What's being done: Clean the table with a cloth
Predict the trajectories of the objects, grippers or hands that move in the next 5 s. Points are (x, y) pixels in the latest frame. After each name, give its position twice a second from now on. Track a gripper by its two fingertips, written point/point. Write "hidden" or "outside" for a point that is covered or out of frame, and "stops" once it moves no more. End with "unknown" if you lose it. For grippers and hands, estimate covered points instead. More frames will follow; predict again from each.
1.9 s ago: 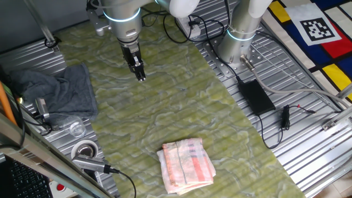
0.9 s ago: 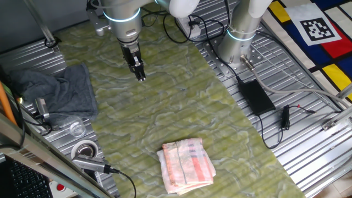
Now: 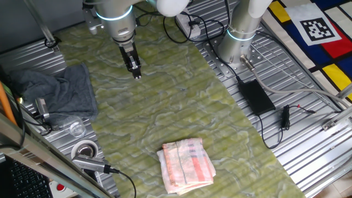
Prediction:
gripper: (139, 80)/(133, 66) (137, 75)/(136, 71) (136, 74)/(136, 74) (136, 73)/(136, 73) (136, 73)/(136, 73) (136, 73)/(136, 73) (139, 76)/(139, 76) (152, 97)/(152, 97) (160, 118)/(160, 118) stops

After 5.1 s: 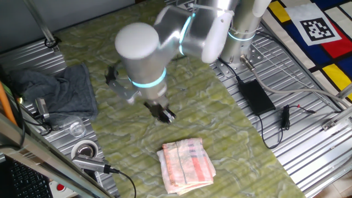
gripper: (163, 120)/(163, 120) (176, 139)/(176, 139) (182, 148)/(178, 145) (184, 152)/(176, 146) (185, 152)/(177, 146) (185, 151)/(177, 147) (187, 152)/(178, 147) (193, 160)/(185, 155) (195, 167)/(183, 158) (194, 167)/(182, 159) (193, 168)/(181, 160)

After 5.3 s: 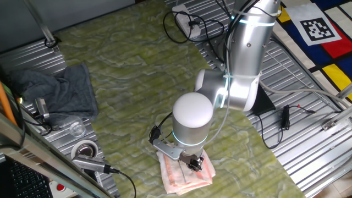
pink striped cloth: (186, 167) (186, 167) (186, 168) (185, 165) (184, 159) (181, 149) (180, 144) (180, 144) (179, 145) (179, 144) (179, 137)
gripper: (193, 168)/(180, 160) (193, 168)/(181, 161) (190, 167)/(183, 163) (186, 162)/(185, 161) (185, 156)/(184, 156) (182, 146)/(181, 146) (181, 140)/(180, 140) (180, 141)/(179, 140) (180, 141)/(179, 140) (180, 141)/(179, 140) (177, 138)/(177, 137)

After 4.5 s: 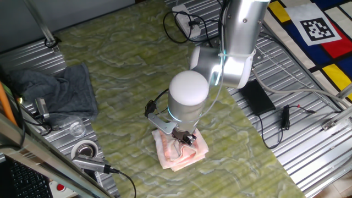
pink striped cloth: (179, 144) (179, 137) (179, 130) (179, 124) (179, 120) stops
gripper: (180, 141)/(179, 140) (177, 138)/(177, 137) (178, 128)/(177, 127) (180, 118)/(179, 117) (178, 109)/(177, 109) (175, 102)/(175, 102) (175, 102)/(174, 101) (175, 102)/(174, 102) (176, 106)/(175, 105) (177, 109)/(176, 109) (179, 111)/(174, 109)

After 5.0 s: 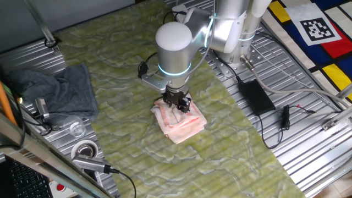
gripper: (179, 111)/(174, 109) (185, 119)/(174, 112) (188, 128)/(175, 118) (189, 130)/(175, 119) (188, 132)/(175, 120) (188, 133)/(175, 120) (188, 133)/(175, 121) (187, 132)/(176, 122) (186, 131)/(176, 122) (183, 127)/(178, 123) (181, 123)/(179, 121)

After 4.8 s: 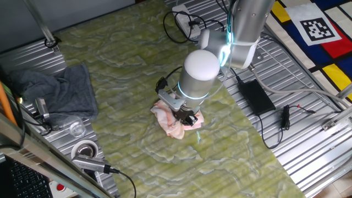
pink striped cloth: (177, 114) (175, 109) (172, 105) (170, 100) (169, 98) (168, 96) (168, 96) (168, 96) (168, 96) (167, 95) (163, 92)
gripper: (181, 124)/(179, 122) (181, 121)/(179, 120) (179, 114)/(177, 113) (174, 106)/(172, 105) (173, 101)/(171, 100) (172, 102)/(170, 101) (172, 102)/(171, 101) (173, 101)/(171, 100) (173, 102)/(171, 101) (172, 100)/(170, 99) (168, 95)/(166, 94)

